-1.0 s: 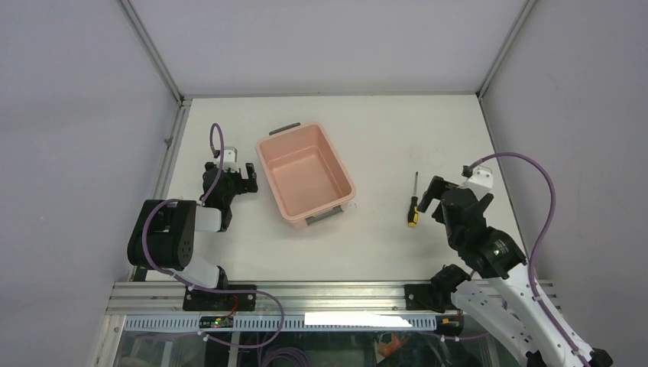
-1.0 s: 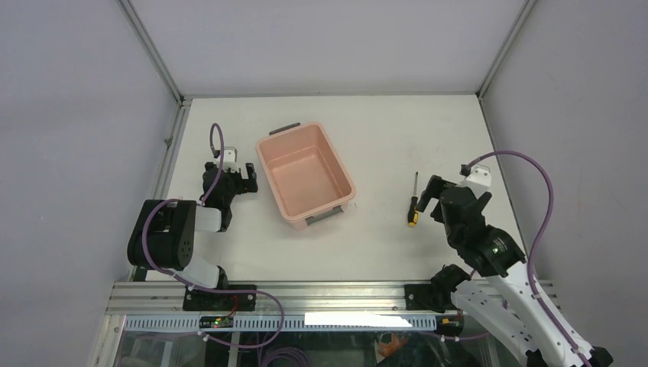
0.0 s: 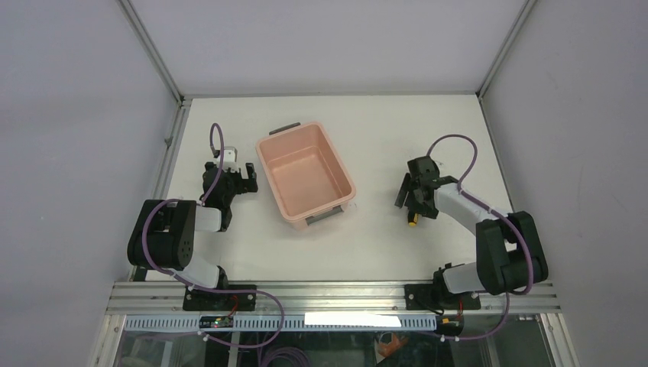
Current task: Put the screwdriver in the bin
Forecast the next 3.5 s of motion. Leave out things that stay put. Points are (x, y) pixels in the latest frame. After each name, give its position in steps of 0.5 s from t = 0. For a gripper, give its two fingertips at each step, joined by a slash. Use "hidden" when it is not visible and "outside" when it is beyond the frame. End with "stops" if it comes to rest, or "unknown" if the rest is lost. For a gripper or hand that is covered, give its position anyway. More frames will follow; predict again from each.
black and yellow screwdriver: (414, 201) (412, 187) (390, 163) (328, 164) (310, 175) (307, 186) (312, 185) (315, 185)
right gripper: (399, 206)/(429, 216) (407, 193)/(416, 196) (385, 173)/(395, 174) (326, 175)/(336, 172) (307, 184)/(317, 182) (306, 190)/(317, 189) (337, 166)/(358, 166) (373, 151)/(399, 155)

